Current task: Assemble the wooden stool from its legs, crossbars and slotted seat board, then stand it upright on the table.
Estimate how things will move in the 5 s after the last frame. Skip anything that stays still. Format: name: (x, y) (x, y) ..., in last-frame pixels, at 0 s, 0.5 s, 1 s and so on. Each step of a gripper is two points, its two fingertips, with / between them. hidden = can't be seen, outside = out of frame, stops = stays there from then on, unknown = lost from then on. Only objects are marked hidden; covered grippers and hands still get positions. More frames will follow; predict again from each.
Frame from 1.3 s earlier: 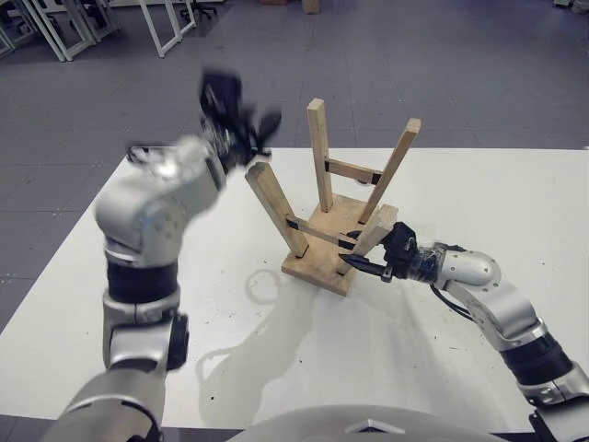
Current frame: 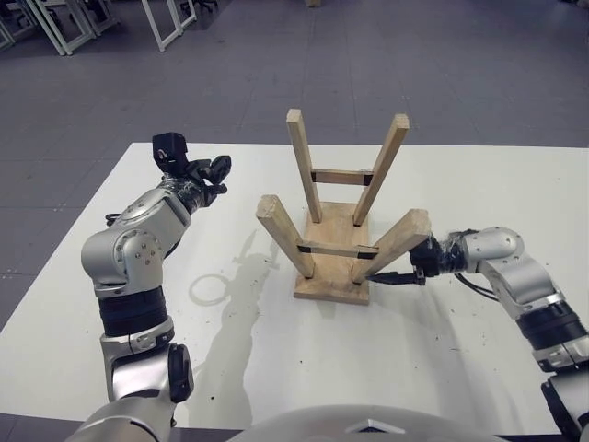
wooden stool: (337, 218) (337, 219) (337, 220) (336, 220) (334, 214) (323, 207) (308, 201) (308, 201) (308, 201) (308, 201) (313, 204)
left gripper: (228, 157)/(207, 161) (246, 215)/(225, 214) (264, 272)/(243, 267) (273, 269)/(251, 265) (274, 267)/(254, 263) (242, 249)/(219, 247) (186, 221)/(158, 222) (194, 207)/(175, 182) (199, 206)/(189, 173) (249, 222)/(242, 186) (285, 231)/(278, 201)
right gripper: (365, 277)/(371, 250) (374, 196)/(396, 181) (382, 115)/(421, 111) (370, 139)/(408, 133) (388, 90)/(424, 94) (367, 114)/(399, 109) (314, 224)/(340, 193) (391, 239)/(408, 199) (387, 221)/(403, 173) (372, 218)/(388, 169) (366, 227)/(383, 185)

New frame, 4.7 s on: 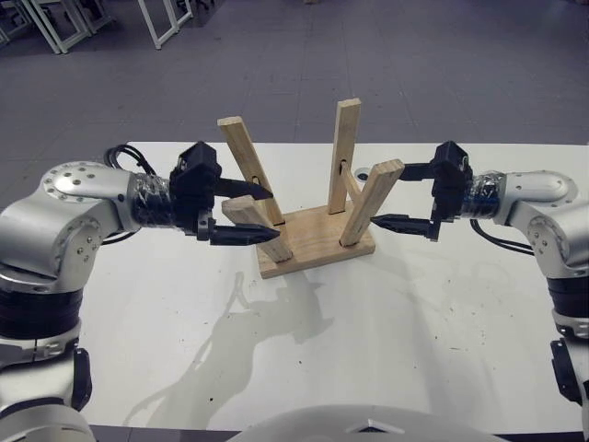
wooden stool: (308, 201) (316, 206) (329, 227) (334, 245) (336, 259) (333, 239) (331, 240) (332, 240) (334, 240) (336, 237) (341, 226)
left gripper: (281, 234)/(273, 196) (287, 228)/(281, 203) (284, 240)/(283, 222) (294, 231)/(293, 219) (296, 197)/(298, 205) (283, 167)/(277, 187) (263, 173)/(261, 188) (274, 226)/(271, 226) (285, 280)/(280, 264) (284, 282)/(278, 263) (285, 233)/(277, 225)
right gripper: (370, 219)/(386, 172) (364, 233)/(382, 193) (366, 255)/(366, 235) (372, 243)/(373, 233) (379, 205)/(373, 217) (389, 167)/(387, 191) (400, 182)/(400, 197) (392, 228)/(394, 227) (384, 274)/(389, 257) (384, 281)/(390, 262) (394, 228)/(399, 222)

